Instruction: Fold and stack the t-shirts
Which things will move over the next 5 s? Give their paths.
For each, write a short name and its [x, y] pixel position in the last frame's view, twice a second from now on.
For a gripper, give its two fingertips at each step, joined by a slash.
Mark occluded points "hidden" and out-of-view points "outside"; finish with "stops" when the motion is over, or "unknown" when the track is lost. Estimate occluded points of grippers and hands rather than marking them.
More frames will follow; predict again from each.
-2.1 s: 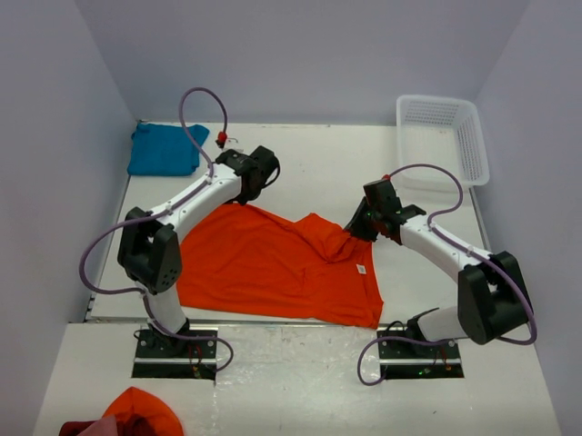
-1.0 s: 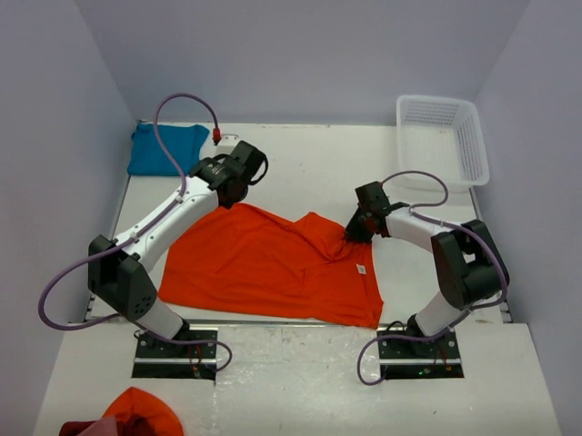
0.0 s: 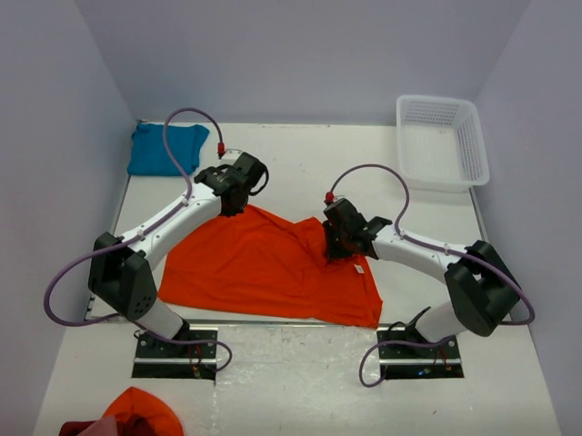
robot's right gripper: [327, 254]/[331, 254] [323, 257]/[323, 257] [307, 271]/[321, 267] [325, 262]/[336, 263] [332, 265]/[338, 269] [321, 259]/[327, 264] [322, 261]/[328, 266] stops

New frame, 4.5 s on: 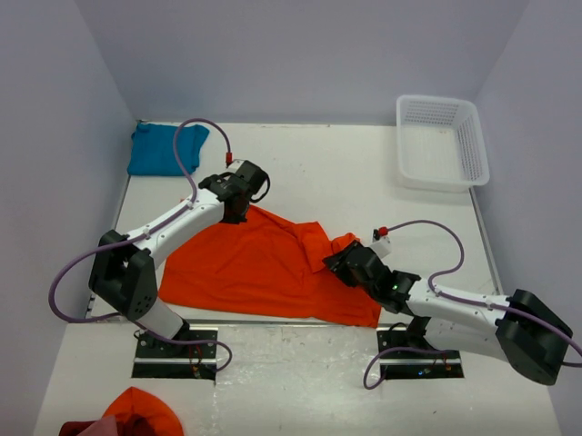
robot's left gripper: [226, 218]/[226, 218] [226, 218]/[226, 218] [226, 218]/[226, 218] [226, 218]/[226, 218] [227, 218]/[227, 218] [227, 219]/[227, 219] [227, 218]/[227, 218] [227, 219]/[227, 219] [227, 224]/[227, 224] [228, 226]/[228, 226] [205, 214]/[212, 213]
robot's right gripper: [324, 260]/[330, 265] [324, 264]/[331, 269] [321, 258]/[328, 263] [322, 258]/[329, 264] [330, 261]/[336, 267] [326, 259]/[332, 264] [322, 260]/[329, 265] [319, 259]/[326, 264] [326, 258]/[331, 263] [333, 253]/[333, 253] [322, 218]/[322, 218]

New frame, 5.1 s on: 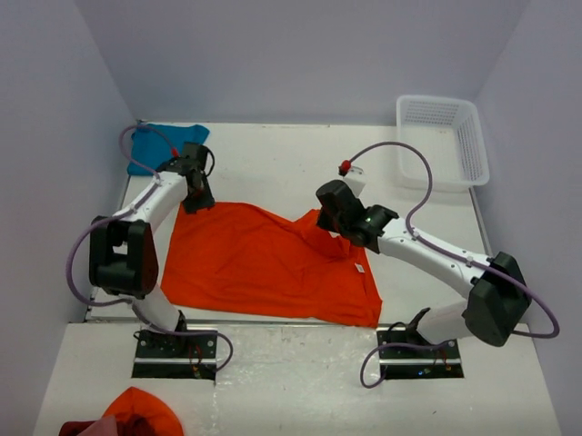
orange t-shirt: [270, 265] [270, 266] [270, 266] [270, 265] [271, 262] [272, 260] [277, 245] [284, 225] [285, 230] [285, 233] [285, 241]
robot's left gripper: [198, 212]/[208, 209] [189, 196]/[199, 193] [178, 195]/[189, 191] [179, 201]/[190, 197] [186, 203]/[187, 202] [187, 205]/[187, 205] [185, 197]/[185, 197] [188, 181]/[188, 181] [189, 191]/[189, 191] [182, 197]/[182, 197] [182, 215]/[182, 215]
robot's right gripper: [322, 216]/[322, 216] [321, 227]/[321, 227] [330, 228]/[330, 228] [334, 225]/[334, 225] [340, 223]/[340, 223] [354, 201]/[354, 201] [356, 159]/[356, 159] [359, 138]/[359, 138] [361, 159]/[361, 159] [369, 169]/[369, 169] [367, 191]/[367, 191]

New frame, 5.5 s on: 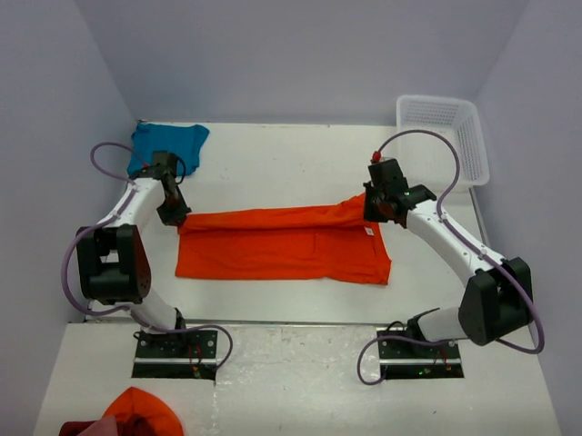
robot's left gripper: [181, 225]/[181, 225] [172, 225]/[193, 213] [202, 220]/[202, 220] [203, 218]/[203, 218] [203, 218]/[203, 218] [203, 218]/[203, 218] [204, 220]/[204, 220] [203, 221]/[203, 221] [205, 222]/[205, 222] [224, 224]/[224, 224] [299, 213]/[299, 213]
robot's right gripper: [367, 216]/[367, 216] [364, 232]/[381, 233] [330, 212]/[344, 212] [320, 218]/[332, 219] [322, 222]/[332, 222] [328, 225]/[328, 225] [329, 228]/[329, 228] [315, 280]/[332, 277] [334, 250]/[334, 250] [346, 249]/[346, 249] [350, 256]/[350, 256]

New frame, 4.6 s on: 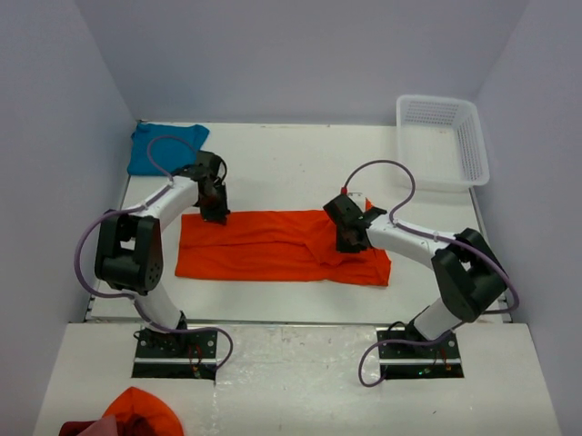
orange t-shirt: [286, 245] [286, 245] [286, 245] [282, 237] [265, 221] [252, 214] [252, 214] [252, 214] [253, 215] [256, 217] [274, 225]
robot's left gripper: [226, 223]/[226, 223] [305, 215]/[305, 215] [342, 215]/[342, 215] [342, 213]/[342, 213] [288, 171]/[288, 171] [273, 142]/[273, 142] [244, 130]/[244, 130] [226, 167]/[226, 167] [223, 173]/[223, 173] stops
robot's right gripper: [346, 250]/[346, 250] [351, 254]/[352, 255] [369, 253]/[369, 253] [371, 252]/[371, 252] [359, 252]/[359, 252] [313, 260]/[323, 258] [243, 230]/[243, 230] [224, 260]/[224, 260] [222, 264]/[222, 264] [232, 267]/[232, 267] [273, 273]/[273, 273]

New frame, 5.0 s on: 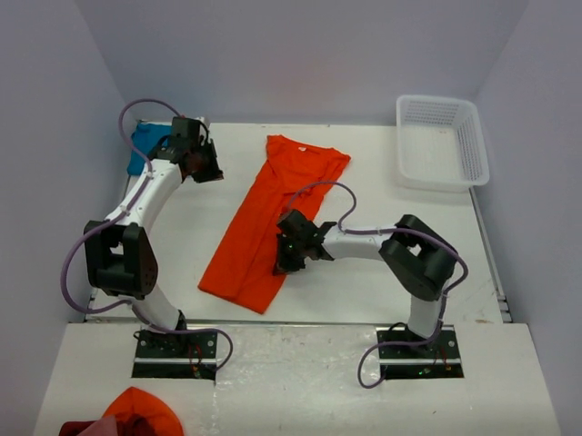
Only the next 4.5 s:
orange t-shirt: [275, 225] [294, 234] [299, 235] [299, 235] [299, 235] [299, 235] [299, 235] [299, 235] [301, 234] [308, 229]
robot's left gripper: [223, 177]/[223, 177] [233, 181]/[233, 181] [265, 201]/[265, 201] [245, 232]/[247, 231] [242, 260]/[247, 260] [244, 277]/[249, 276] [247, 277]/[252, 276] [264, 265]/[264, 265] [307, 270]/[307, 270] [323, 260]/[323, 260]
robot's right gripper: [277, 274]/[277, 274] [316, 284]/[316, 284] [320, 265]/[335, 266] [338, 296]/[353, 298] [330, 306]/[344, 308] [322, 314]/[335, 315] [316, 324]/[329, 325] [316, 311]/[331, 312] [342, 304]/[342, 304] [346, 307]/[350, 308]

